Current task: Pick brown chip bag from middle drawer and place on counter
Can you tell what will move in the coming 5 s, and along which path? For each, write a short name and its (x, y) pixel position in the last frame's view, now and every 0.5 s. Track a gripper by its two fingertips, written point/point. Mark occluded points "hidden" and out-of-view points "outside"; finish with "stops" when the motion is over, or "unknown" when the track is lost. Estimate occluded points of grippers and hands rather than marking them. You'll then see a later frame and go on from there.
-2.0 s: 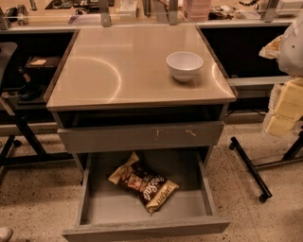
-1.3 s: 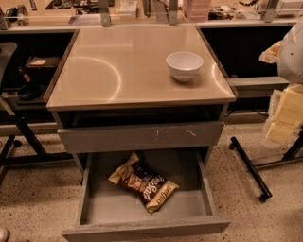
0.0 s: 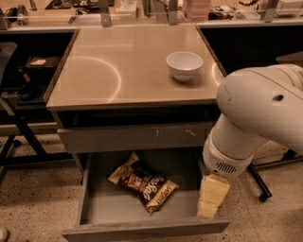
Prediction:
gripper with yellow padded fingers: (204, 220)/(206, 195) (193, 215)/(195, 192) (184, 213)/(188, 191) (177, 212)/(183, 191) (170, 211)/(177, 191) (163, 213)/(171, 192) (156, 215)/(164, 194) (146, 217)/(157, 194) (138, 216)/(151, 191) (137, 211)/(151, 187) (139, 210)/(154, 187)

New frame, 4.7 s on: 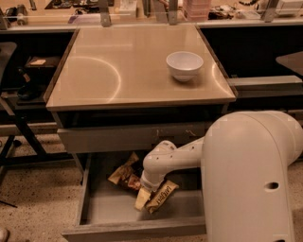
brown chip bag: (143, 182) (143, 182) (143, 182) (143, 181) (144, 181) (145, 182) (145, 182) (145, 182) (142, 180) (135, 175) (128, 169)
gripper with yellow padded fingers: (137, 209)/(152, 186) (140, 210)/(155, 188) (143, 207)/(154, 191) (145, 204)/(152, 195) (147, 202)/(152, 195) (149, 201)/(153, 194) (151, 203)/(156, 197) (153, 206)/(158, 199) (151, 205)/(156, 198) (148, 202)/(152, 195) (144, 197)/(148, 190)

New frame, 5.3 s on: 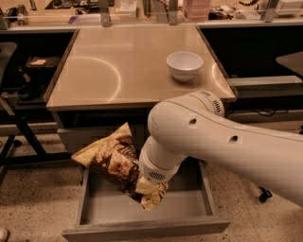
brown chip bag: (124, 165) (119, 153) (113, 128) (107, 97) (101, 66) (97, 60) (94, 60) (92, 64) (92, 63) (92, 64) (93, 66)
gripper with yellow padded fingers: (142, 194)/(146, 187) (138, 183)/(143, 176) (134, 157)/(137, 150) (128, 123)/(131, 117) (122, 90)/(125, 85) (117, 82)/(120, 76) (112, 78)/(115, 73) (108, 80)/(111, 75) (108, 80)/(111, 74) (107, 83)/(112, 73) (105, 92)/(115, 70)

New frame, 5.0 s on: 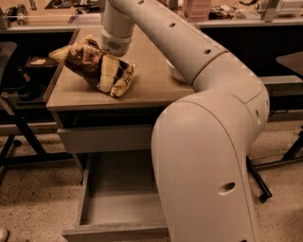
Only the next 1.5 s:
gripper with yellow padded fingers: (105, 92)/(115, 70) (104, 89)/(114, 67) (107, 56)/(115, 38) (110, 26)/(117, 12)

